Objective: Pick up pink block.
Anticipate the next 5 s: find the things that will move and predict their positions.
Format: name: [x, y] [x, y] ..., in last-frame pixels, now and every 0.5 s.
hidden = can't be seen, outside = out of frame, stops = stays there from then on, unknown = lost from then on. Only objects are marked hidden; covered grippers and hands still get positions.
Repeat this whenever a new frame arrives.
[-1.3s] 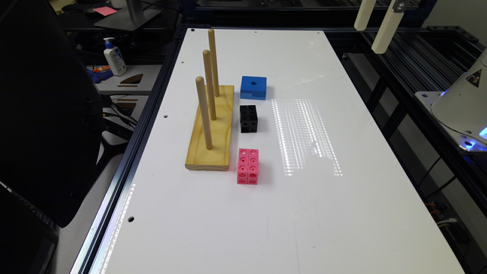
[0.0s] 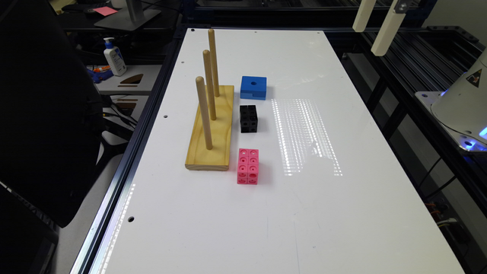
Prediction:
gripper: [365, 44] [361, 49] [354, 53] [346, 62] [342, 66] [331, 72] [314, 79] [302, 80] [287, 80] [280, 97] [274, 114]

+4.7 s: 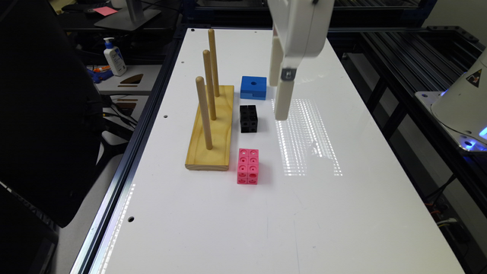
pink block: [248, 166] [248, 166] [248, 166] [248, 166] [248, 166] [248, 166] [249, 165] [249, 165] [248, 156] [250, 147] [251, 133]
gripper: [280, 101] [274, 115] [269, 132] [262, 147] [259, 153] [258, 162] [257, 168] [257, 167] [256, 161] [257, 151] [258, 139]

